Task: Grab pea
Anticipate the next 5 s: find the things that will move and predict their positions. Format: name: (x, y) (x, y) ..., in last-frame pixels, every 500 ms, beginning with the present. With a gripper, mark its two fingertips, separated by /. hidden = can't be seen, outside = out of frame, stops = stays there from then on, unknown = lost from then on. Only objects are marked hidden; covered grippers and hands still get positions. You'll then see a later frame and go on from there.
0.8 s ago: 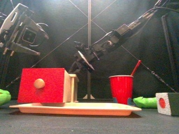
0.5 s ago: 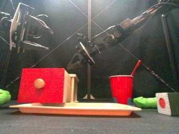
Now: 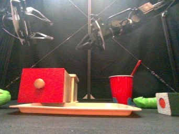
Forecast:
green pea pod: (150, 103) (150, 103) (150, 103) (150, 103) (150, 103) (150, 103) (150, 103) (150, 103) (150, 103) (149, 101) (145, 98)
left gripper: (52, 24)/(53, 38) (49, 27)/(51, 39) (45, 30)/(49, 40) (45, 32)/(48, 41) (44, 33)/(48, 43) (44, 34)/(47, 44) (43, 35)/(47, 45) (43, 35)/(46, 45) stops
right gripper: (76, 49)/(78, 50) (97, 46)/(99, 47) (118, 43)/(121, 44) (130, 49)/(133, 50) (139, 58)/(141, 58) (145, 68)/(146, 68) (147, 81)/(149, 80) (150, 94)/(151, 91) (154, 102)/(151, 98) (156, 105)/(150, 102) (150, 102)/(147, 99)

